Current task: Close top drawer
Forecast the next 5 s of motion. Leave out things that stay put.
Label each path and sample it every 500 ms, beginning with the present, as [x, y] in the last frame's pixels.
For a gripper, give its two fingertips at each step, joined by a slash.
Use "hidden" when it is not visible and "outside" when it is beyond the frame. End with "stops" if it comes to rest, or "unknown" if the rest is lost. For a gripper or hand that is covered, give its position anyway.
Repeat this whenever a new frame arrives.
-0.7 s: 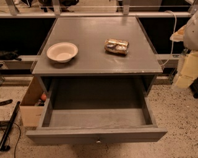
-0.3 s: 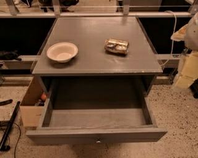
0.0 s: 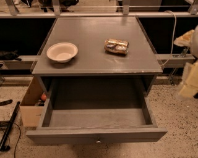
robot gripper: [174, 42]/[178, 98] [180, 69]/[181, 122] [175, 97]/[176, 126] [168, 116]/[168, 122] [167, 118]/[167, 123] [158, 129]/[159, 133] [149, 140]/[150, 144] [147, 140]/[148, 144] [139, 141]/[140, 144] [131, 142]/[132, 146] [130, 143]/[131, 147]

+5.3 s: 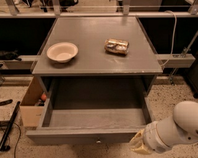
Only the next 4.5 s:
gray wooden drawer: [97, 111] [97, 111] [97, 107] [97, 101] [97, 91] stops
robot gripper: [129, 143]/[130, 148] [130, 143]/[131, 148] [130, 133]/[132, 152] [131, 118]/[132, 152] [130, 101]/[127, 132] [127, 109]/[125, 120] [125, 110]/[124, 114] [124, 108]/[124, 111] [123, 106]/[123, 108] [123, 104]/[122, 111]

